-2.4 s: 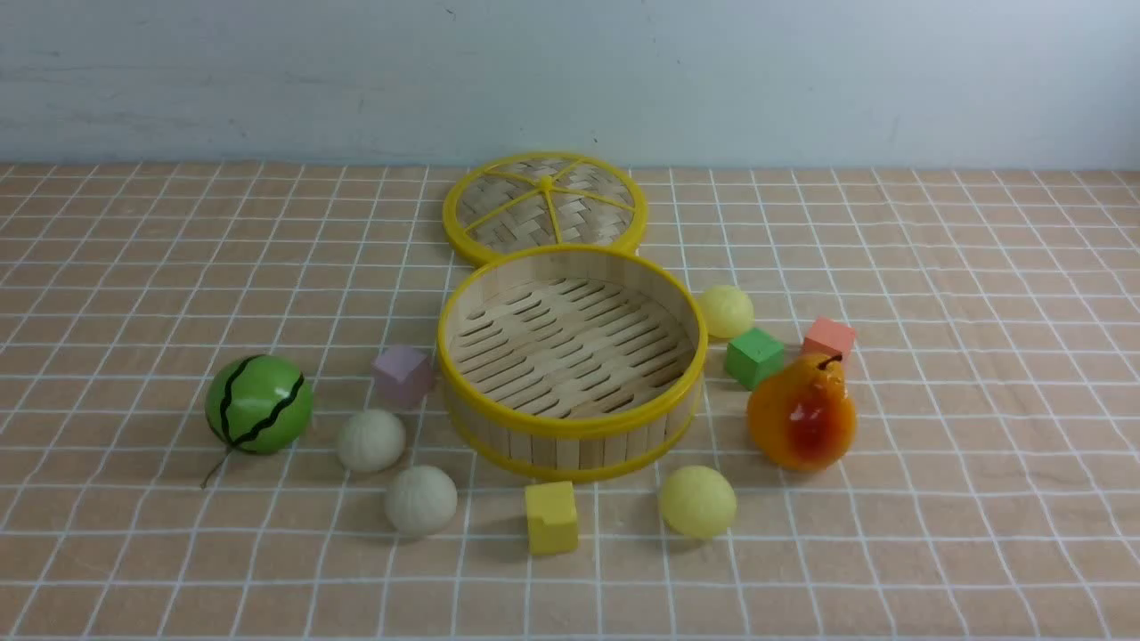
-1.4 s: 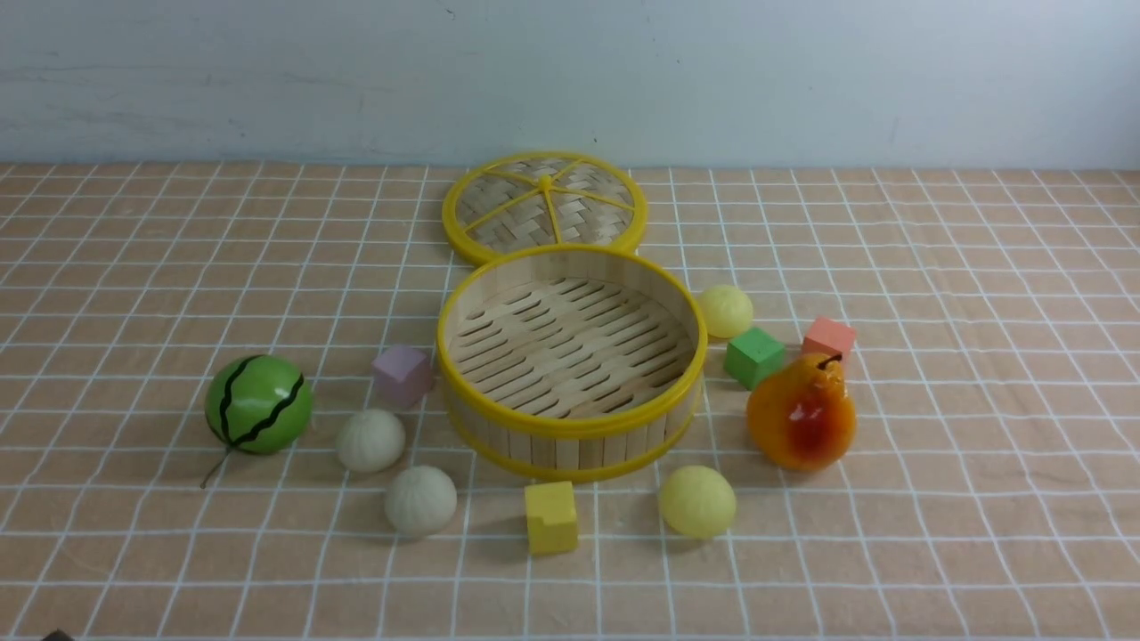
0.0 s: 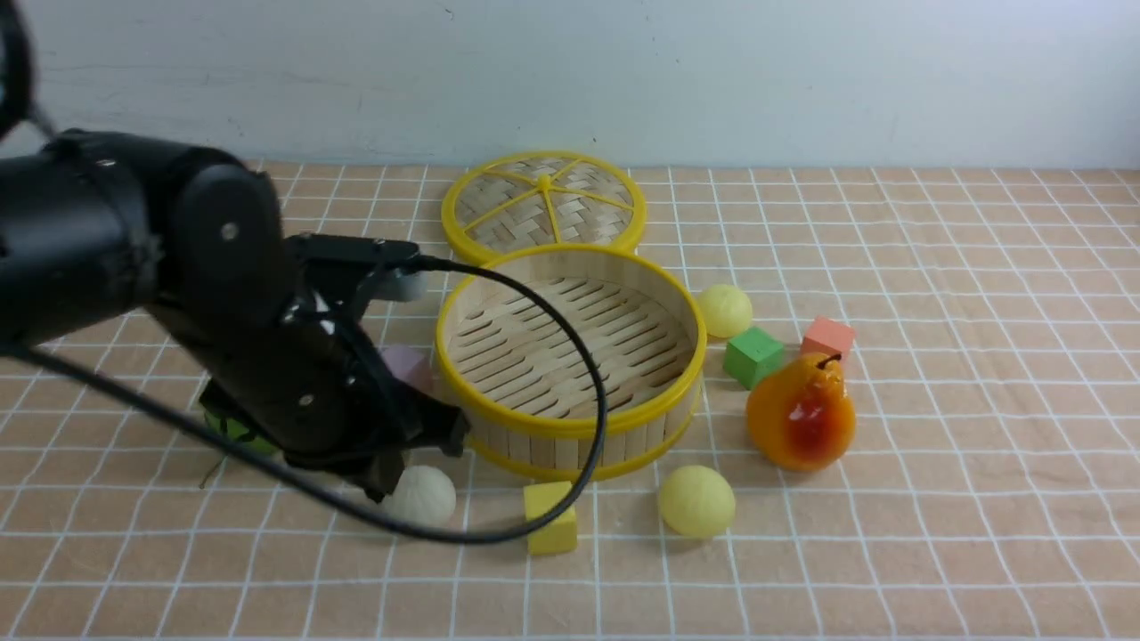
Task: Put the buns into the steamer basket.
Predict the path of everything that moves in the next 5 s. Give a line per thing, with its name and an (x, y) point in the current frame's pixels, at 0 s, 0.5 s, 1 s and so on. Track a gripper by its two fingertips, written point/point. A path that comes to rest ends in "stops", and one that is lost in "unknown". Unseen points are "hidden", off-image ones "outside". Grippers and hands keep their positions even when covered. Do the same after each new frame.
white bun: (420, 500) (420, 500) (422, 506) (474, 408) (556, 392) stops
white bun: hidden hidden (370, 440) (370, 440) (370, 440) (370, 440) (370, 440) (369, 444) (423, 368) (481, 331) (495, 334)
robot's left gripper: (383, 481)/(383, 481) (398, 472)/(438, 484) (413, 481)/(443, 489) (480, 383)/(480, 384) (554, 380)/(577, 389) (387, 337)/(448, 353) (350, 408)/(383, 420) (365, 416)/(398, 429) (360, 387)/(360, 387) (500, 307)/(507, 309) (462, 283)/(520, 294)

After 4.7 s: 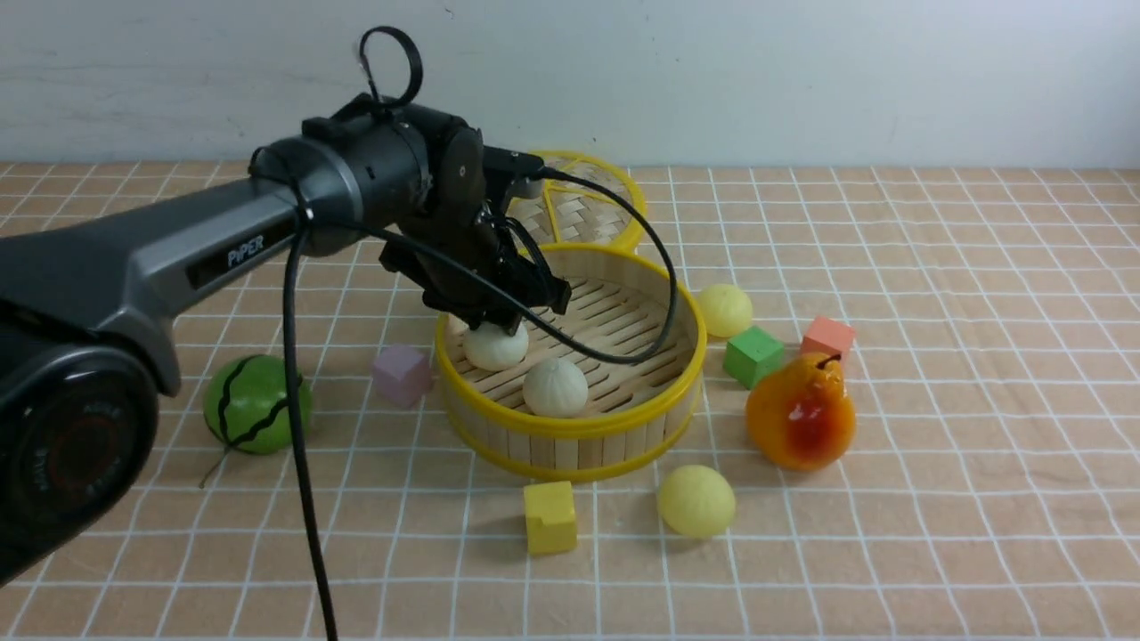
yellow bun: (696, 502) (696, 502) (696, 502) (696, 502) (696, 502) (696, 502) (696, 502) (698, 503) (684, 473) (660, 422) (636, 370)
robot's left gripper: (491, 317)/(521, 325) (464, 181)/(471, 182) (213, 417)/(213, 417) (159, 571)/(159, 571) stops
robot's right gripper: outside outside outside outside outside (982, 532)/(985, 532) (704, 481)/(745, 462) (671, 478)/(718, 464) (685, 483)/(697, 479) (672, 326)/(676, 325) (620, 352)/(642, 345)

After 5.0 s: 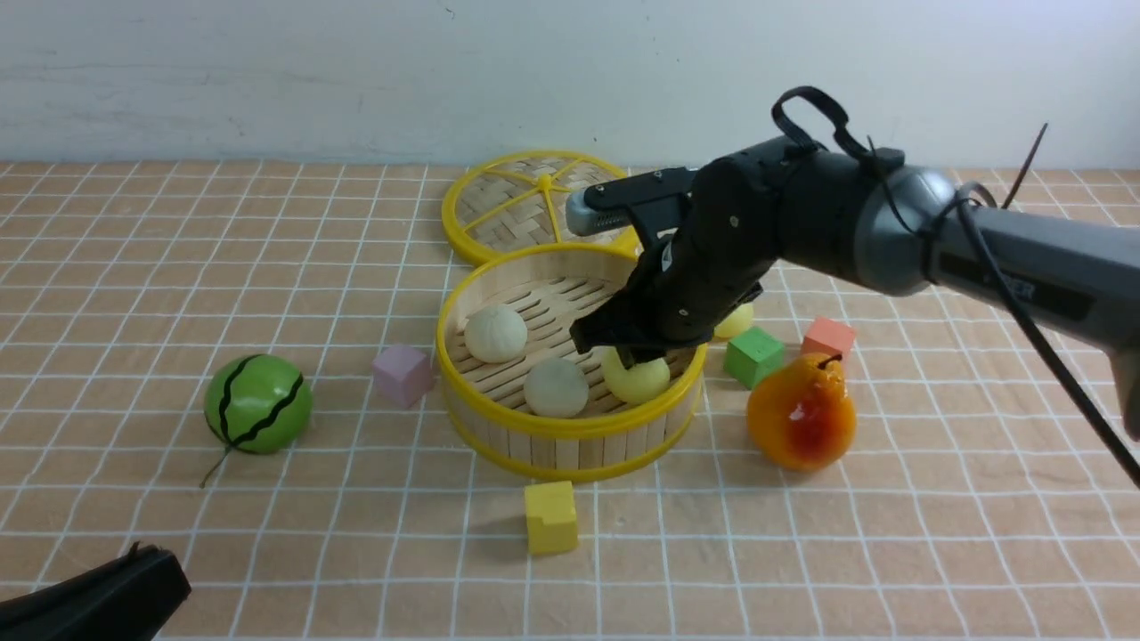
yellow bun: (723, 312) (723, 312) (723, 312) (723, 311) (712, 291) (649, 241) (593, 307) stops
robot's right gripper: (620, 352)/(642, 345) (692, 257)/(747, 239) (726, 279)/(762, 279) (708, 296)/(741, 296) (734, 284)/(736, 283) (636, 225)/(640, 224) (569, 278)/(620, 265) (784, 238)/(791, 236) (927, 353)/(927, 353) (1122, 372)/(1124, 372) outside

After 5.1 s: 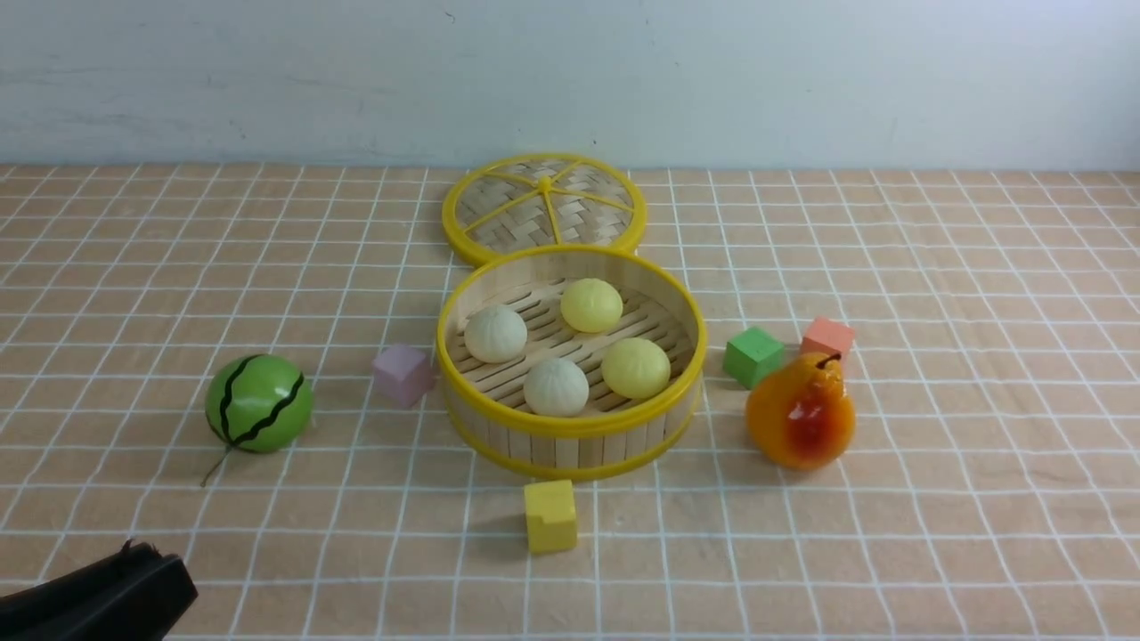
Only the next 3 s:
robot's left gripper: (149, 570)/(172, 582) (149, 572)/(174, 584) (144, 565)/(172, 579) outside outside stops

